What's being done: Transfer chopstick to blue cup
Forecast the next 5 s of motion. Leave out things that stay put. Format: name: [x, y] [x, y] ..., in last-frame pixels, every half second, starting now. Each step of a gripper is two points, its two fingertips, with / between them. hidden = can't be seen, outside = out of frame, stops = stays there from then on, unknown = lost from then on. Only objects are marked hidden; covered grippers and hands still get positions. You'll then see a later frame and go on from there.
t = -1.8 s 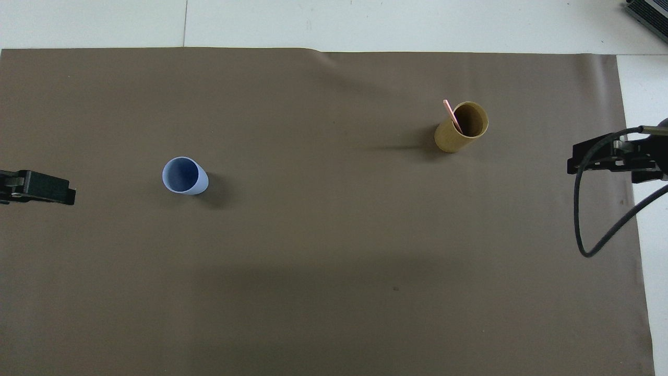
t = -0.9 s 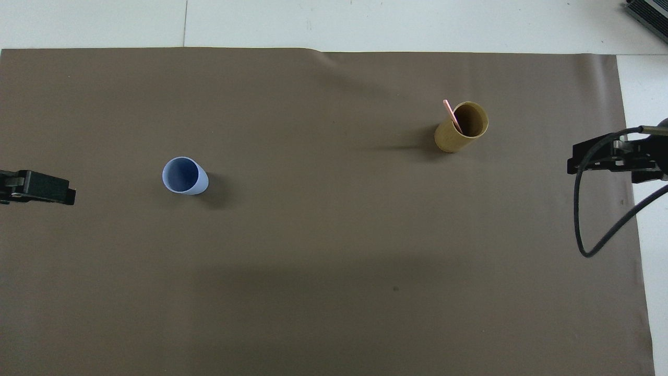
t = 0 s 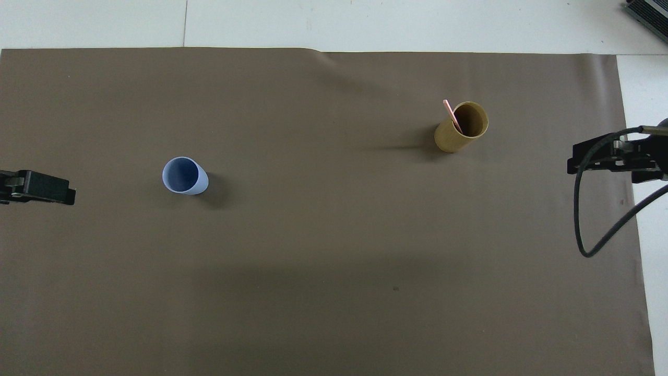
robot's left gripper: [66, 196]/[5, 196] [66, 196]/[5, 196] [66, 196]/[5, 196] [66, 196]/[5, 196] [66, 196]/[5, 196] [66, 196]/[5, 196] [85, 173]/[27, 174] [146, 158]/[101, 161] [188, 169]/[150, 172] [186, 170]/[150, 173] [172, 169]/[167, 169]
robot's right gripper: [633, 175]/[572, 166] [633, 175]/[572, 166] [632, 175]/[572, 167] [632, 175]/[571, 166] [632, 172]/[572, 164] [632, 172]/[572, 163] [632, 166]/[572, 158] [632, 162]/[572, 153] [632, 162]/[572, 153] [632, 162]/[572, 153] [640, 162]/[580, 152]

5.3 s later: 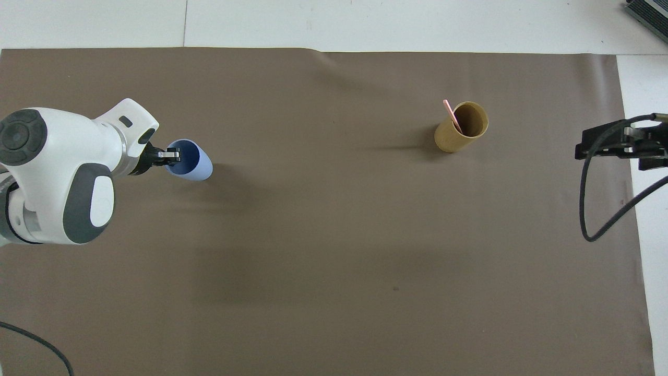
blue cup: [189, 160] [253, 167] [317, 189] [329, 187] [334, 186] stops
pink chopstick: [454, 119] [454, 119] [454, 119] [454, 119] [454, 119] hidden hidden hidden [478, 121] [441, 127] [377, 145]
robot's left gripper: [170, 158]/[168, 158] [234, 161]/[232, 160] [296, 183]/[294, 183] [319, 189]/[317, 189] [325, 182]/[318, 181] [324, 170]/[283, 168] [233, 151]/[183, 151] [148, 168]/[93, 162] [86, 180]/[24, 173] [62, 182]/outside [67, 181]/[9, 174]
robot's right gripper: [640, 162]/[580, 152] [640, 162]/[581, 152] [588, 141]/[530, 139] [513, 116]/[461, 124] [486, 99]/[443, 107] [463, 96]/[428, 105] [452, 95]/[438, 99] [464, 89]/[460, 90] [516, 84]/[511, 84] [466, 92]/[461, 90] [392, 118]/[387, 116]

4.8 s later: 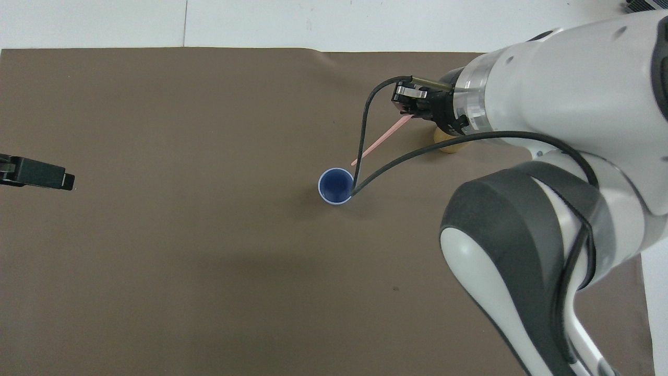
pink chopstick: [383, 139] [366, 156] [354, 165] [352, 173] hidden hidden [341, 167] stops
robot's left gripper: [66, 181]/[7, 174] [69, 183]/[10, 176] [68, 186]/[9, 180] [69, 191]/[10, 184] [61, 202]/outside [63, 201]/outside [49, 200]/outside stops
robot's right gripper: [408, 110]/[403, 108] [383, 130]/[378, 129] [365, 141]/[360, 140] [360, 149]/[355, 149] [337, 156]/[332, 157] [352, 151]/[317, 157] [430, 137]/[378, 139] [540, 157]/[482, 151] [576, 164]/[518, 155] [607, 167]/[549, 155] [627, 176]/[568, 167]

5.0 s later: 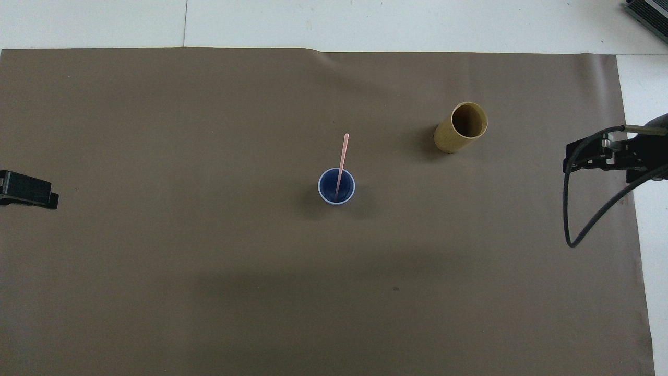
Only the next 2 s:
robot's right gripper: [627, 176]/[568, 166] [649, 190]/[587, 178] [648, 185]/[586, 178] [644, 181]/[582, 176] [641, 177]/[579, 172]

